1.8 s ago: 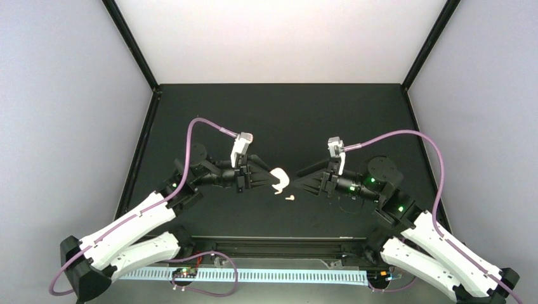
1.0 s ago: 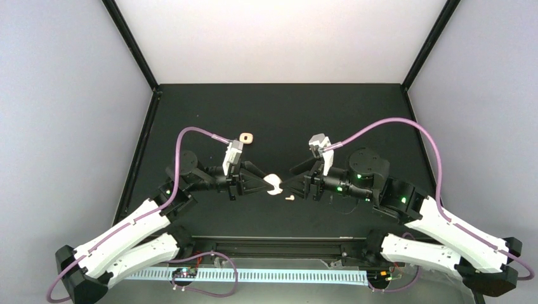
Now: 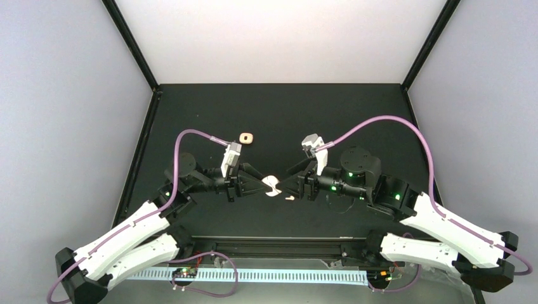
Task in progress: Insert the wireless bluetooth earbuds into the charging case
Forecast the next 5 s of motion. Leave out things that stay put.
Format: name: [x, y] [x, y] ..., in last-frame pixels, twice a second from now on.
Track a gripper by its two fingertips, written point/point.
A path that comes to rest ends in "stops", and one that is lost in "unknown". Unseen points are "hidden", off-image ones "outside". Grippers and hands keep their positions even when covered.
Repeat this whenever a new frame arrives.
white charging case: [272, 186] [271, 187] [270, 186] [271, 187] [271, 187] [270, 186] [270, 186] [272, 185] [280, 185] [291, 188] [293, 189]
left gripper: [269, 181]/[272, 189] [268, 182]/[272, 191] [268, 182]/[271, 191] [266, 183]/[270, 192] [266, 184]/[270, 193] [266, 183]/[269, 193] [266, 182]/[269, 193] [267, 178]/[269, 196] [271, 176]/[269, 202] [277, 176]/[274, 204] [289, 174]/[285, 197]
right gripper: [286, 171]/[276, 186] [287, 170]/[277, 186] [283, 172]/[272, 188] [288, 169]/[276, 182] [282, 173]/[275, 184] [278, 176]/[273, 184] [277, 176]/[273, 183] [280, 175]/[276, 182] [288, 175]/[285, 181] [297, 177]/[294, 183] [297, 180]/[295, 185]

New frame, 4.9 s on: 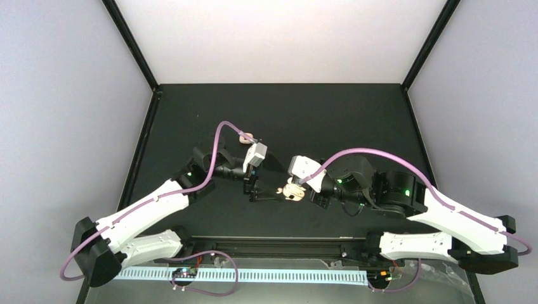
white charging case: [293, 189] [294, 188] [295, 185] [297, 184] [298, 183] [298, 183] [294, 179] [289, 182] [286, 183] [283, 182] [281, 181]
left gripper: [288, 174]/[285, 197] [291, 176]/[289, 198] [295, 178]/[294, 194] [297, 180]/[296, 191] [298, 180]/[297, 190] [297, 181]/[297, 189] [292, 179]/[293, 188] [288, 181]/[289, 191] [284, 183]/[286, 193] [282, 182]/[284, 192] [279, 182]/[282, 191]
right gripper: [297, 180]/[295, 185] [297, 179]/[295, 184] [297, 177]/[296, 182] [298, 177]/[297, 182] [299, 176]/[297, 181] [300, 176]/[298, 182] [300, 176]/[298, 182] [300, 176]/[295, 182] [299, 173]/[292, 183] [297, 166]/[289, 185] [296, 162]/[284, 182]

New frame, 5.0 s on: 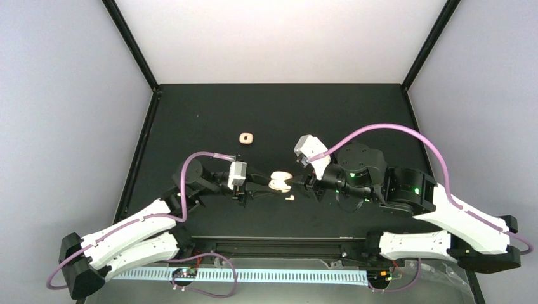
white charging case: [281, 181] [267, 182] [255, 182] [242, 182] stops
left gripper: [279, 182]/[282, 191] [267, 182]/[270, 193] [255, 183]/[259, 193] [243, 185]/[247, 193] stops
right gripper: [296, 161]/[284, 181] [322, 162]/[308, 181] [300, 172]/[293, 186] [279, 182]/[278, 191] [290, 190]/[287, 199] [289, 192]/[288, 200] [291, 192]/[290, 200] [291, 189]/[290, 197] [290, 183]/[291, 191] [285, 184]/[287, 191] [282, 185]/[285, 191]

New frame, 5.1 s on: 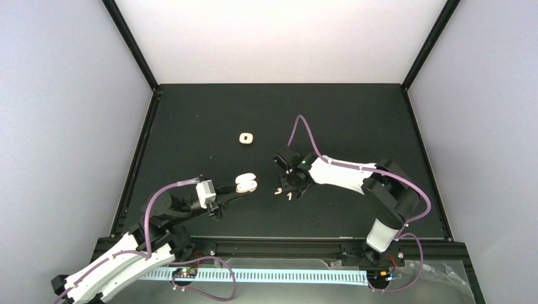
white charging case: [246, 182] [246, 183] [245, 183] [245, 183] [245, 183] [245, 182] [245, 181] [264, 165] [269, 164] [273, 163] [275, 162]
white earbud: [289, 196] [289, 196] [289, 196] [290, 196] [290, 196] hidden hidden [316, 135] [301, 146] [286, 157] hidden
left gripper: [246, 185]/[251, 192] [246, 185]/[251, 193] [245, 185]/[250, 193] [245, 185]/[250, 193] [245, 185]/[250, 193] [245, 184]/[250, 192] [245, 183]/[250, 191] [264, 167]/[268, 175] [269, 165]/[272, 174] [273, 164]/[276, 173] [275, 164]/[278, 173]
right gripper: [282, 185]/[285, 191] [281, 188]/[288, 193] [280, 191]/[292, 195] [283, 192]/[292, 195] [286, 193]/[292, 196] [289, 183]/[293, 187] [292, 166]/[294, 172] [315, 134]/[313, 139] [300, 142]/[297, 148] [283, 152]/[280, 159] [275, 158]/[271, 166]

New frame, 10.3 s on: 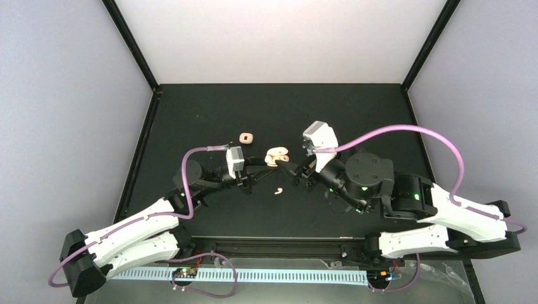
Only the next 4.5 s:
white charging case: [277, 157] [277, 154] [275, 151] [272, 150] [272, 150] [272, 150] [272, 150] [272, 150] [268, 151] [264, 154]
white earbud: [282, 159] [282, 156] hidden hidden hidden hidden hidden hidden hidden [270, 156]
right gripper: [287, 163]/[277, 161] [281, 154]/[271, 152] [269, 155]/[259, 155] [267, 153]/[258, 154] [266, 152]/[257, 154] [265, 151]/[256, 153] [269, 152]/[261, 154] [274, 152]/[265, 155] [282, 155]/[275, 155] [291, 157]/[284, 155]

